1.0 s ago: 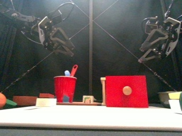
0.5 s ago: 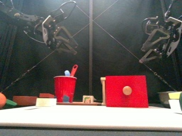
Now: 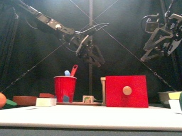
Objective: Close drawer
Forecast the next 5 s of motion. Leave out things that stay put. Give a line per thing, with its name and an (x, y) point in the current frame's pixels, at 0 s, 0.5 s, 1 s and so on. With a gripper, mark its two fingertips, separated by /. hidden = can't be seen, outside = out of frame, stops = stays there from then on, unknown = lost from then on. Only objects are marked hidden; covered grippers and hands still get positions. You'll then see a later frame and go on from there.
left gripper: (104, 63)/(100, 66) (109, 69)/(105, 71) (114, 75)/(110, 77) (116, 80)/(113, 81) (116, 84)/(113, 85) (116, 87)/(113, 88) (116, 87)/(112, 88) (115, 88)/(112, 88) (115, 88)/(111, 89) (114, 81)/(111, 82) (113, 70)/(111, 71)
right gripper: (144, 50)/(142, 60) (146, 54)/(146, 60) (148, 58)/(150, 60) (146, 65)/(149, 66) (142, 75)/(144, 75) (137, 84)/(139, 84) (133, 91)/(134, 91) (131, 93)/(133, 93) (130, 93)/(132, 92) (130, 85)/(132, 85) (132, 71)/(134, 71)

